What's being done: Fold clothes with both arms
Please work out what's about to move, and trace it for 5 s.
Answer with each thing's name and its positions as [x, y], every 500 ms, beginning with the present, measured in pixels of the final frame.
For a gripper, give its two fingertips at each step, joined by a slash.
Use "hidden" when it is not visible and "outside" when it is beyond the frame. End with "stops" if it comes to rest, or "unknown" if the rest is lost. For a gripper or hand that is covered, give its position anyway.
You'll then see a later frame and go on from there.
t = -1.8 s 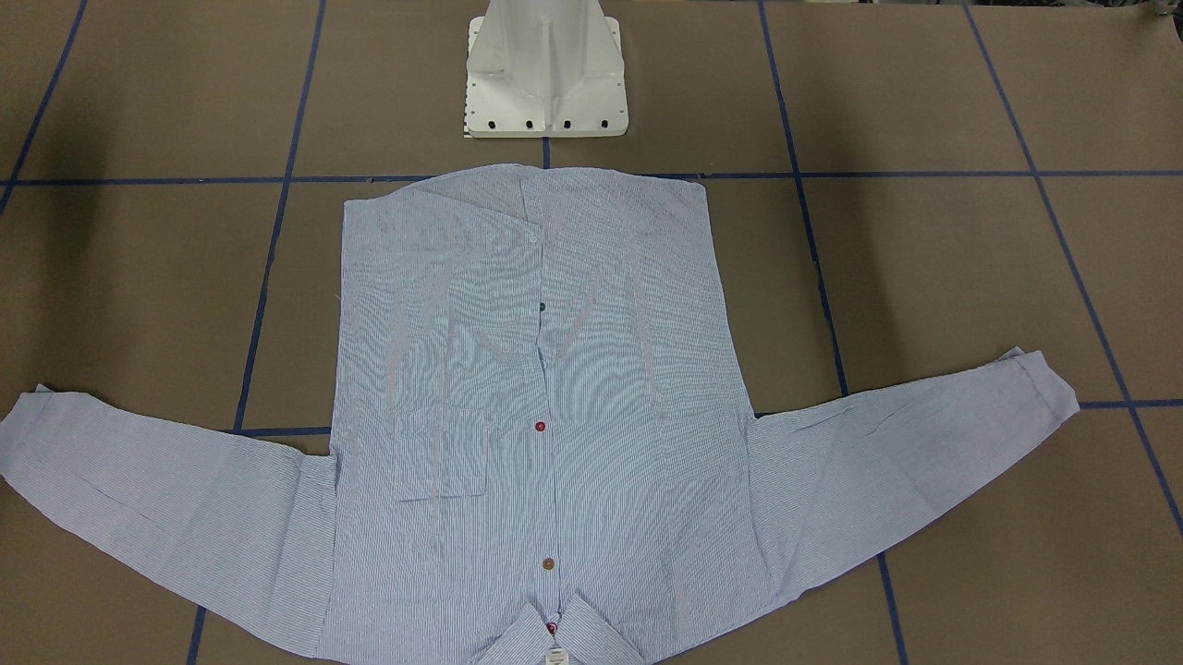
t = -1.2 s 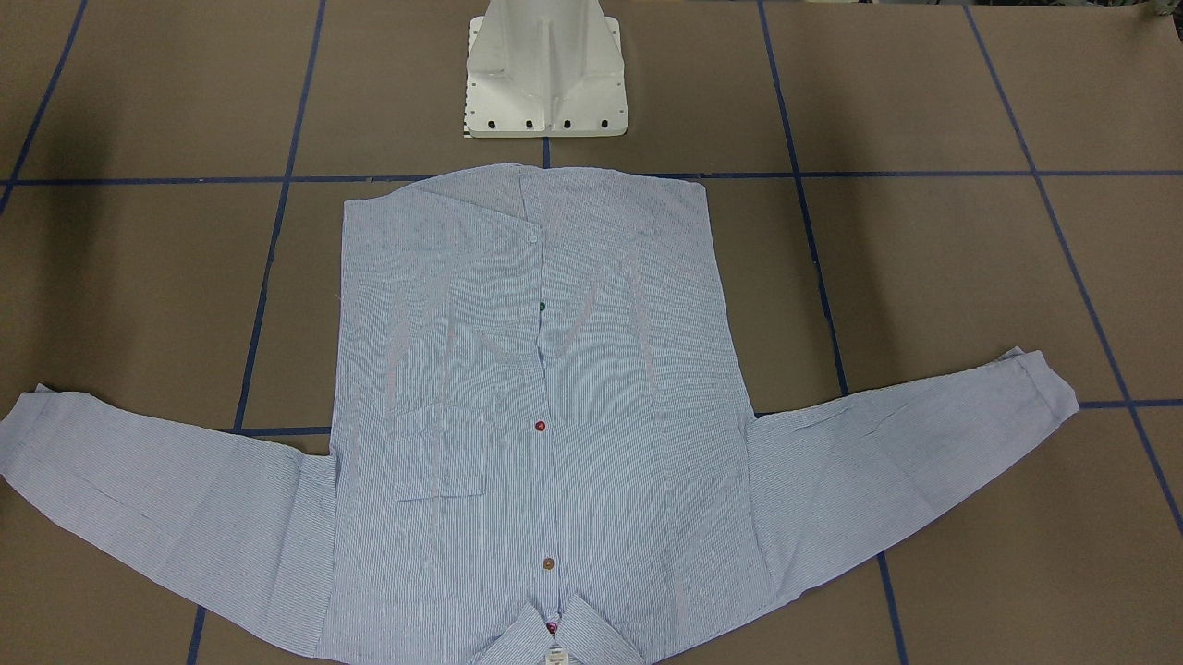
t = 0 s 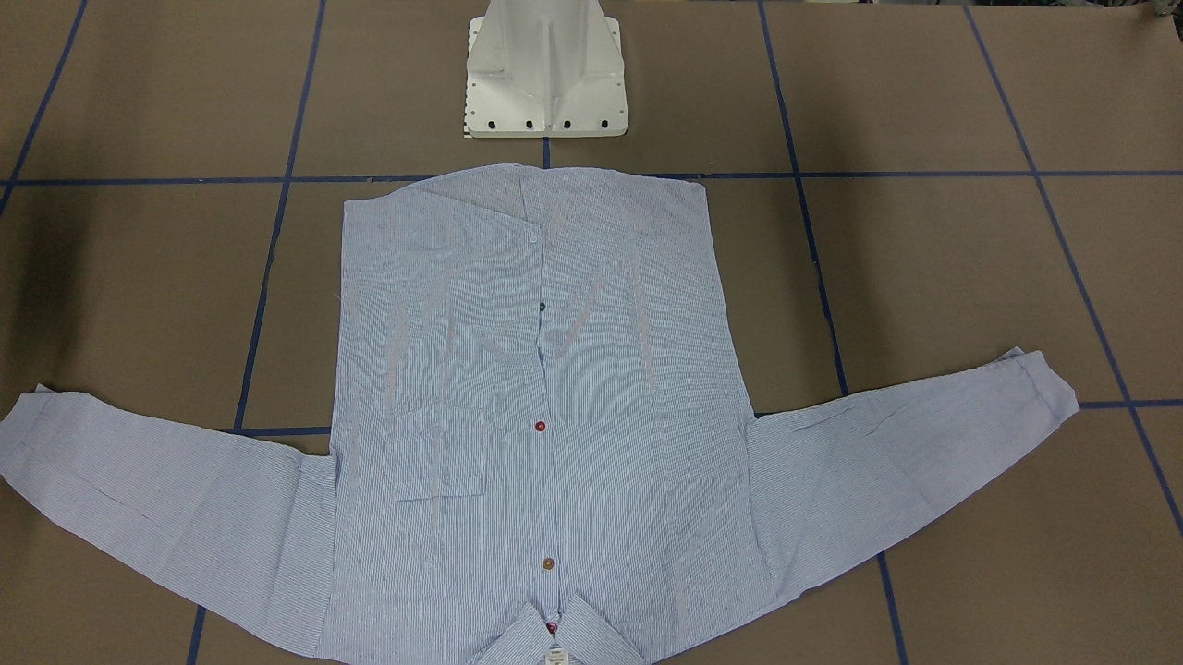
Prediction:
light blue striped shirt: [529, 445] [529, 445] [529, 445] [529, 445] [529, 445] [529, 445] [529, 445] [529, 445] [534, 445] [552, 443] [571, 439]
robot's right gripper: outside outside [7, 448]/outside [10, 455]/outside [18, 451]/outside [20, 453]/outside [18, 452]/outside [6, 448]/outside [26, 461]/[20, 460] [199, 461]/[194, 460] [442, 455]/[437, 454]

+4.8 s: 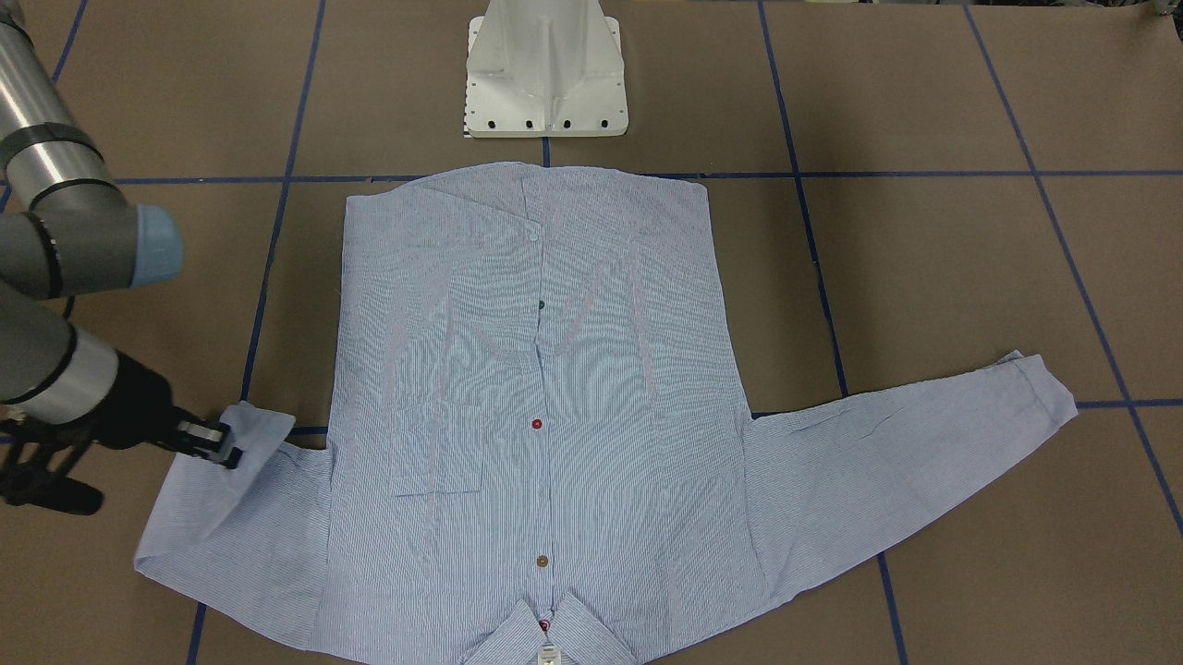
light blue striped shirt: [564, 441] [584, 435] stops
robot's left gripper: outside outside outside outside outside/[1155, 298] [1181, 379]/[1118, 369] [1123, 398]/[1070, 397] [1087, 395]/[1041, 395] [1076, 397]/[1033, 398] [1066, 400]/[1032, 400] [1045, 401]/[1044, 401]
robot's right gripper: [358, 457]/[353, 455] [524, 455]/[519, 453] [571, 455]/[565, 454] [625, 456]/[569, 441] [631, 419]/[560, 401] [554, 378]/[490, 364] [498, 364]/[438, 351] stops

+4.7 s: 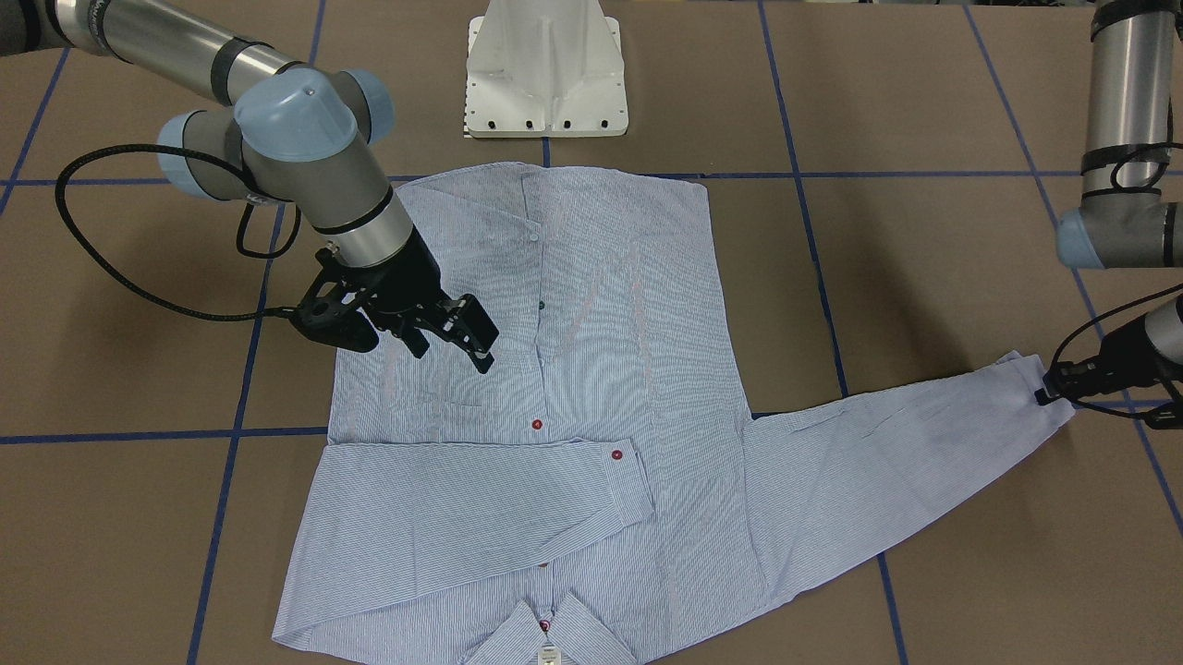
light blue striped shirt: [590, 432] [584, 433] [577, 434] [561, 431] [545, 427] [534, 425] stops
robot's left gripper: [1058, 400]/[1037, 400] [1039, 401]/[1038, 401] [955, 396]/[954, 396] [724, 391]/[723, 392] [540, 401]/[539, 401] [479, 414]/[478, 414] [445, 399]/[444, 400] [446, 380]/[412, 393] [477, 342]/[409, 360] [571, 284]/[515, 290] [623, 275]/[570, 277]
robot's right gripper: [487, 368]/[427, 354] [493, 365]/[434, 352] [440, 356]/[380, 346] [291, 372]/[228, 364] [230, 369]/[167, 361] [227, 369]/[164, 360] [227, 370]/[163, 361] [229, 370]/[165, 361] [265, 342]/[207, 330] [347, 282]/[298, 267] [369, 220]/[326, 201]

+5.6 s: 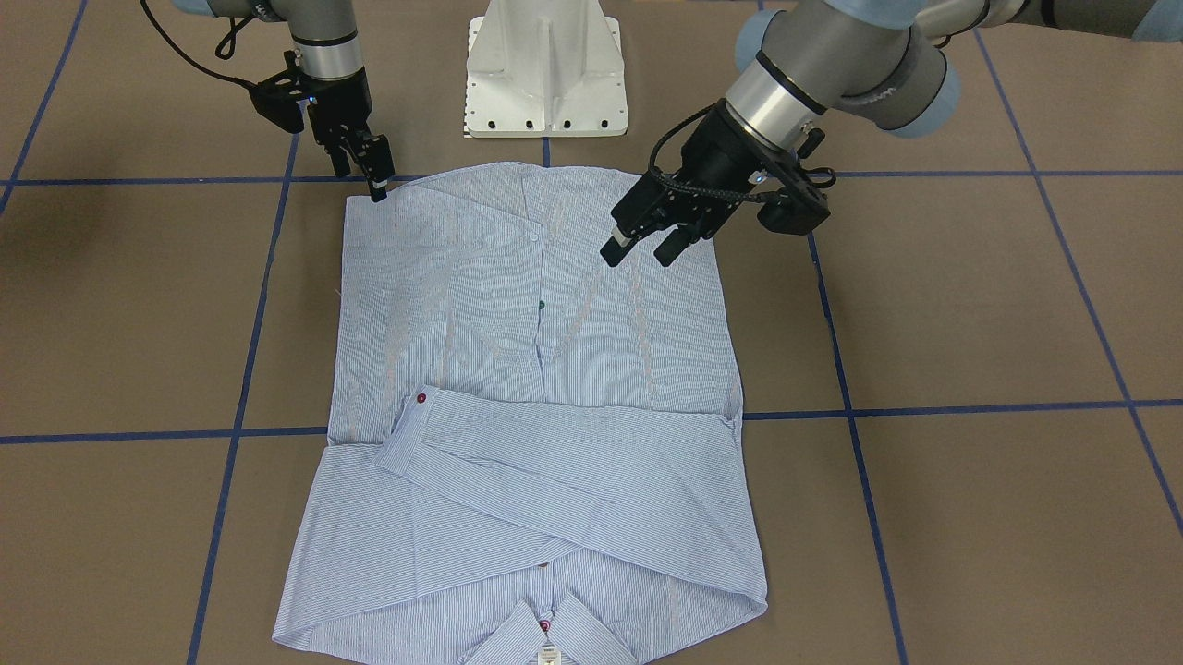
robot's left gripper: [658, 263]/[608, 261] [664, 249]/[614, 245] [664, 246]/[614, 242] [664, 244]/[614, 240] [664, 241]/[613, 236] [663, 238]/[612, 232] [659, 192]/[606, 191] [715, 157]/[666, 165] [740, 185]/[697, 196] [729, 189]/[690, 200] [718, 188]/[681, 198]
robot's right gripper: [379, 201]/[346, 179] [373, 209]/[342, 186] [368, 212]/[340, 192] [366, 213]/[339, 193] [364, 212]/[345, 198] [356, 202]/[356, 202] [356, 185]/[356, 185] stops

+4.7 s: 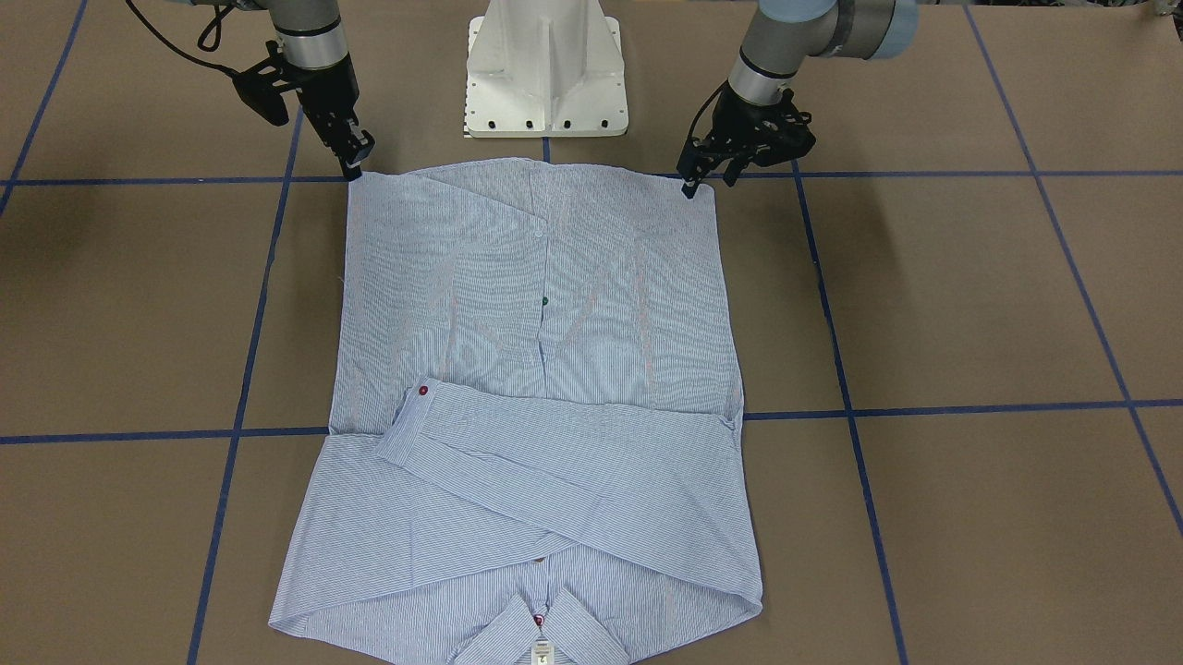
light blue striped shirt: [529, 419] [529, 419] [529, 419] [532, 414] [539, 402] [546, 390] [556, 362] [558, 370] [559, 380] [561, 395] [562, 416]
robot's left gripper: [724, 187]/[687, 197] [715, 190]/[679, 200] [713, 194]/[681, 203] [705, 196]/[688, 201] [698, 184]/[698, 184] [716, 143]/[716, 143] [698, 97]/[697, 97] [701, 117]/[700, 117] [753, 190]/[753, 190] [775, 224]/[774, 224] [791, 280]/[790, 280]
robot's right gripper: [354, 179]/[354, 179] [353, 180]/[353, 179] [353, 179]/[353, 179] [353, 179]/[353, 179] [351, 180]/[351, 180] [362, 162]/[362, 162] [362, 127]/[362, 127] [365, 140]/[365, 140] [359, 192]/[359, 192] [322, 247]/[322, 247] [316, 294]/[315, 293]

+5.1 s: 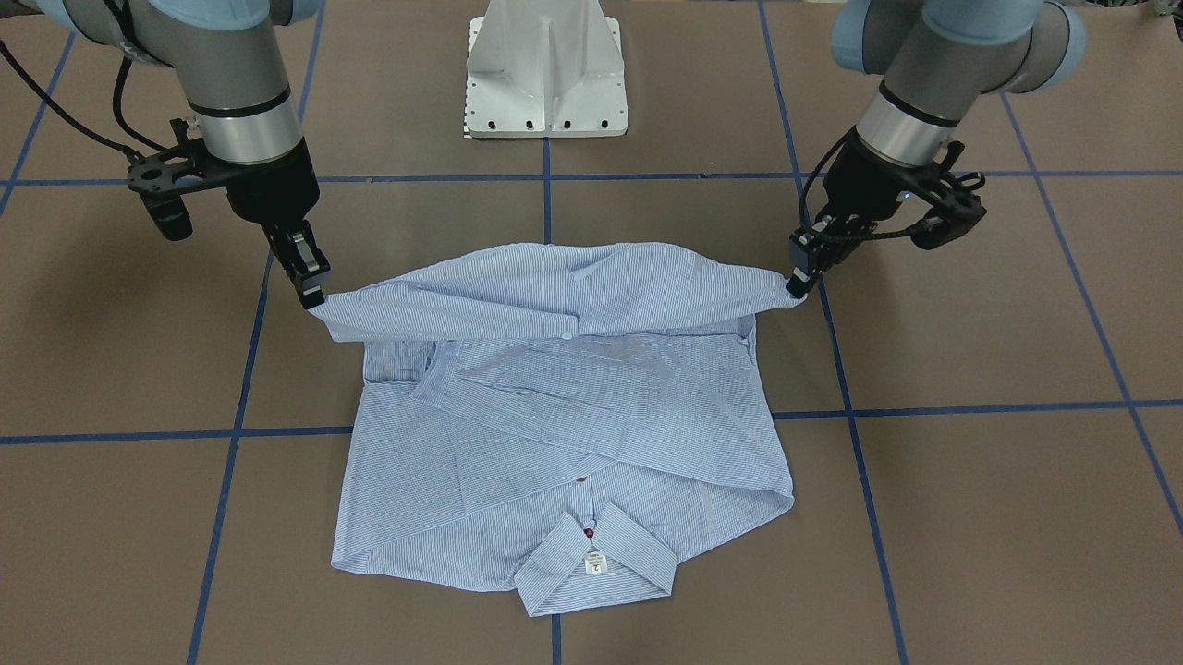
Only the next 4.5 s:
light blue striped shirt: [562, 419] [563, 429] [563, 438] [564, 446] stops
robot's left gripper: [795, 295]/[794, 296] [803, 382]/[802, 382] [803, 437]/[802, 437] [806, 472]/[805, 473] [803, 495]/[802, 496] [801, 501]/[799, 503] [824, 509]/[813, 519] [851, 494]/[840, 503] [861, 484]/[850, 493] [863, 484]/[852, 492]
robot's right gripper: [314, 305]/[314, 304] [301, 372]/[301, 372] [322, 455]/[322, 455] [323, 498]/[322, 498] [327, 526]/[327, 525] [332, 533]/[331, 532] [336, 551]/[323, 533] [344, 449]/[322, 426] [372, 365]/[348, 343] [383, 354]/[358, 333]

